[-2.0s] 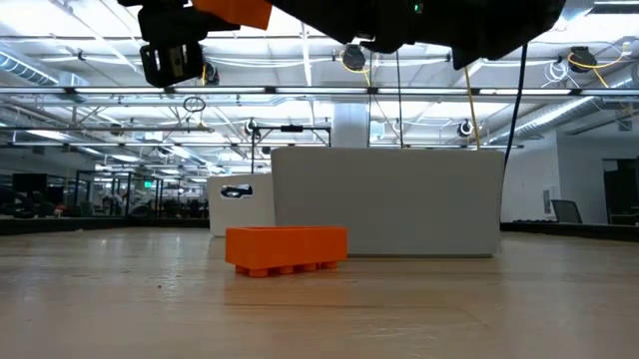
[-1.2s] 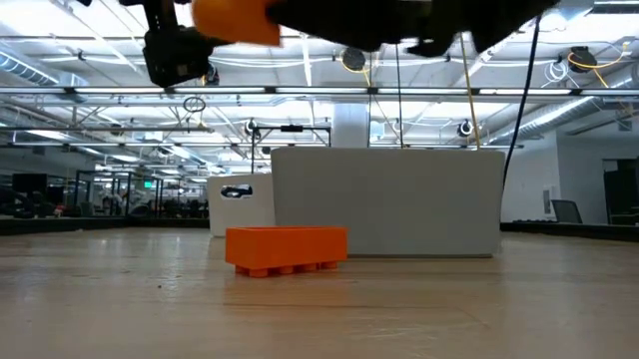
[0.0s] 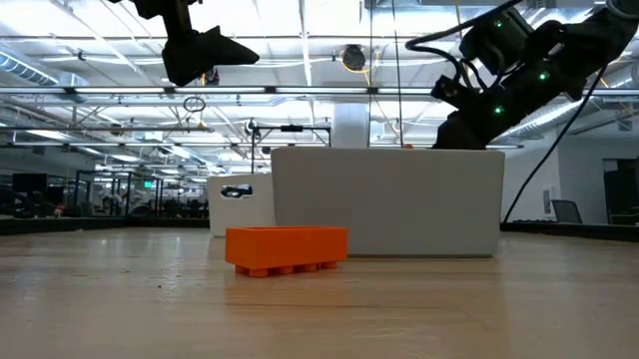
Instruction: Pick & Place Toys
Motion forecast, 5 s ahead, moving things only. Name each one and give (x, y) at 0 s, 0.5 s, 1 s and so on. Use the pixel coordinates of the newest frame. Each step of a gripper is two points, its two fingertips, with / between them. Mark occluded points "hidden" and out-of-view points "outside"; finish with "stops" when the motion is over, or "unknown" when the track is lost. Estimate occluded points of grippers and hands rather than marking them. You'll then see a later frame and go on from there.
long orange studded brick: (286, 249) (286, 249) (286, 249) (260, 249) (234, 249) (196, 247) (158, 244) (146, 229) (264, 43) (324, 4) (333, 8)
robot's left gripper: (260, 55)/outside (260, 55)/outside (260, 77)/outside (289, 176)/(244, 77) (185, 247)/(128, 169) (141, 184)/(112, 150) (128, 261)/(95, 274) (139, 243)/(127, 244) (291, 4)/outside (345, 10)/outside (351, 19)/outside
robot's right gripper: (421, 166)/(422, 165) (414, 162)/(421, 159) (411, 114)/(418, 116) (414, 96)/(419, 100) (415, 97)/(419, 101) (415, 97)/(419, 101) (415, 98)/(419, 102) (415, 98)/(419, 102) (407, 59)/(401, 76) outside/(372, 6) outside/(346, 1)

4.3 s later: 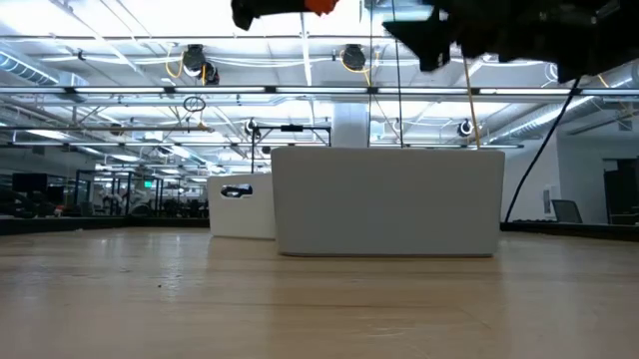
long orange studded brick: (321, 2) (329, 6) (338, 10) (354, 25) (391, 105) hidden hidden hidden hidden hidden hidden
large blue two-stud block: hidden hidden hidden hidden hidden hidden hidden hidden hidden (22, 242) (133, 249)
robot's left gripper: outside (351, 20)/(359, 0) (351, 20)/(359, 0) (351, 28)/outside (331, 84)/(351, 44) (329, 88)/(351, 45) (328, 89)/(351, 44) (289, 99)/(295, 30) (39, 177)/outside outside (239, 112)/(233, 80)
robot's right gripper: outside/(384, 27) outside/(345, 8) outside outside/(357, 7) (390, 88)/(392, 91) (411, 162)/(414, 166) (408, 152)/(413, 160) (431, 47)/(424, 71) (437, 40)/(429, 64) (433, 42)/(425, 66) (423, 43)/(415, 69)

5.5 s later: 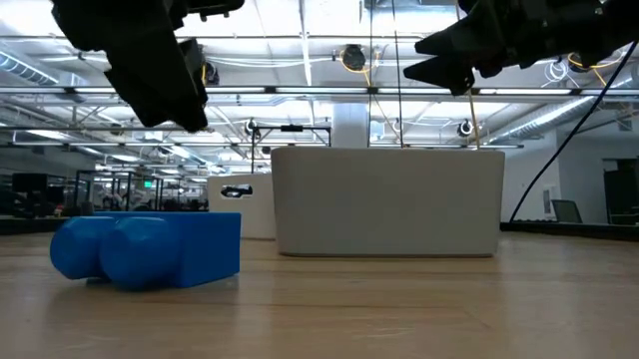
large blue two-stud block: (146, 249) (155, 244) (165, 239) (107, 238) (59, 237) (57, 238) (74, 237) (82, 235) (108, 234) (180, 155) (250, 83)
robot's left gripper: (197, 115)/(184, 86) (193, 215)/(103, 191) (163, 217)/(122, 207) (123, 200)/(83, 194) (59, 211)/(18, 198) (49, 204)/(23, 198) (56, 240)/(19, 238) (86, 251)/(54, 255) (117, 238)/(84, 248) (132, 229)/(107, 239) (265, 73)/(258, 66)
robot's right gripper: (417, 48)/(408, 71) (416, 46)/(407, 70) (416, 46)/(407, 70) (417, 47)/(408, 71) (417, 47)/(408, 71) (416, 46)/(407, 70) (417, 48)/(408, 71) (417, 48)/(408, 71) (417, 48)/(408, 71) (417, 48)/(408, 71) (401, 43)/(391, 71)

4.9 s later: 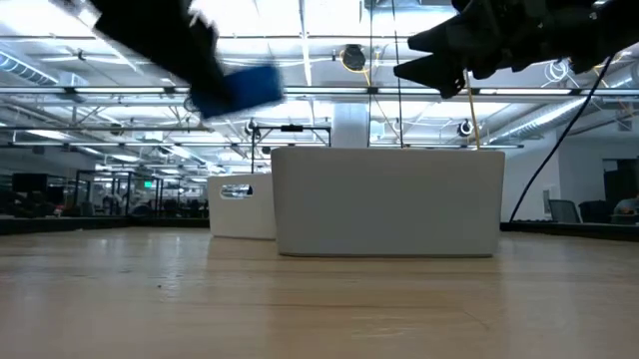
large blue two-stud block: (238, 92) (298, 48) (302, 58) (311, 60) (360, 94) (409, 145) hidden hidden hidden hidden hidden
robot's left gripper: (242, 107)/(230, 98) (296, 51)/(298, 63) (301, 60)/(304, 74) (302, 59)/(313, 67) (295, 36)/(310, 23) (270, 102)/(291, 99) (284, 98)/(309, 86) (279, 106)/(295, 86) (19, 172)/outside outside outside
robot's right gripper: (409, 43)/(398, 69) (353, 32)/(348, 80) (311, 29)/(311, 76) (311, 43)/(310, 59) (361, 80)/(361, 89) (421, 133)/(424, 135) (430, 151)/(434, 155) (419, 117)/(425, 127) (424, 93)/(427, 107) stops

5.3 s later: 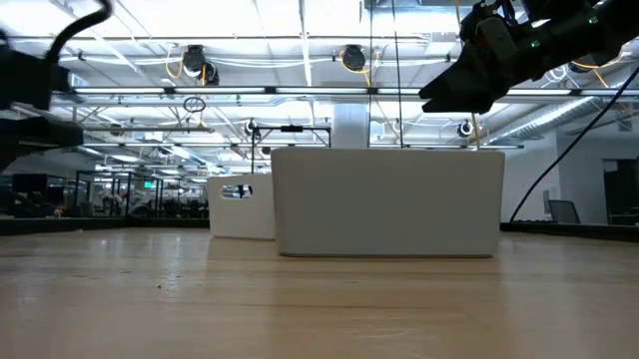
small blue curved brick: hidden hidden hidden hidden (78, 245) (61, 243) (34, 243) (44, 243) (68, 241) (92, 241) (92, 241)
robot's left gripper: outside outside outside outside (83, 229)/(82, 229) (72, 228)/(81, 226) (64, 217)/(78, 206) (18, 200)/(33, 194) (6, 256)/(16, 254) (37, 254)/(65, 242) (71, 263)/(107, 254)

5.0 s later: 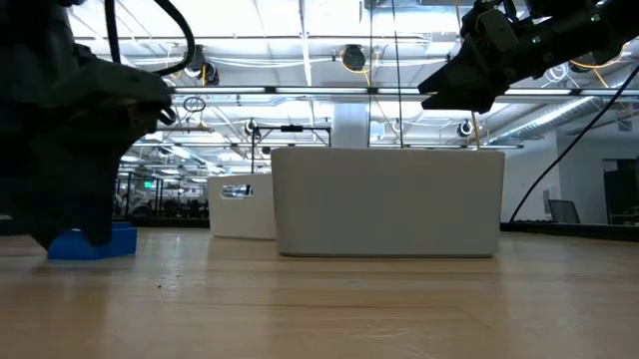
small blue curved brick: (92, 241) (96, 241) (150, 201) (216, 150) (293, 77) (336, 51) (368, 65) (394, 105) (414, 137) hidden hidden
robot's left gripper: (71, 263)/(107, 254) (41, 267)/(69, 267) (70, 259)/(86, 261) (166, 209)/(174, 206) (317, 61)/(329, 48) (344, 56)/(355, 41) (346, 54)/(358, 38) (340, 42)/outside (344, 62)/outside (348, 62)/(374, 1) (307, 1)/outside
robot's right gripper: (423, 87)/(426, 102) (423, 87)/(426, 103) (423, 87)/(426, 102) (419, 77)/(420, 95) (385, 43)/(378, 70) (369, 14)/(348, 56) (354, 22)/(343, 45) (366, 30)/(359, 43) (426, 142)/(430, 145) (427, 155)/(435, 161) (422, 94)/(429, 114)

